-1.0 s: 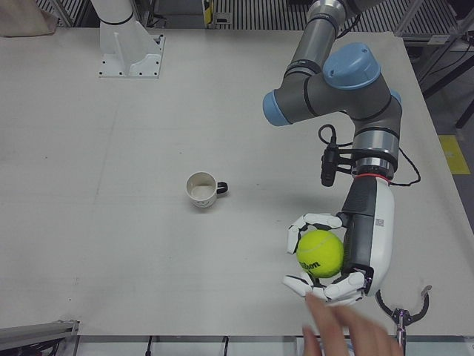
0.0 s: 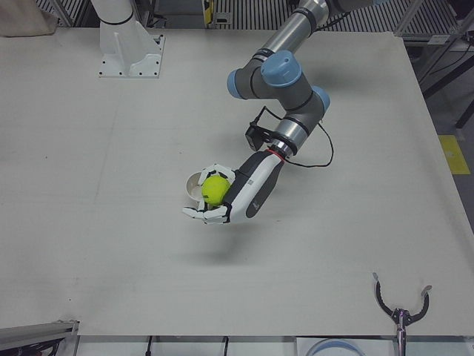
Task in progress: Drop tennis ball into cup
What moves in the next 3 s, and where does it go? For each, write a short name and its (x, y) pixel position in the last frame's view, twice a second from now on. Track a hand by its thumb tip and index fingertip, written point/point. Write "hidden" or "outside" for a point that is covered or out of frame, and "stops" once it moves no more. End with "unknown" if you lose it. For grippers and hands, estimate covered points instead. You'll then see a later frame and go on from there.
yellow tennis ball: (217, 191) (210, 181) (204, 176) (198, 176) (200, 182) (203, 188) (204, 191)
white robot hand: (199, 184)/(183, 210) (195, 174)/(179, 197) (189, 167)/(176, 200) (181, 164)/(174, 220) (185, 168)/(185, 236) (188, 173)/(195, 252) (190, 175)/(201, 260)

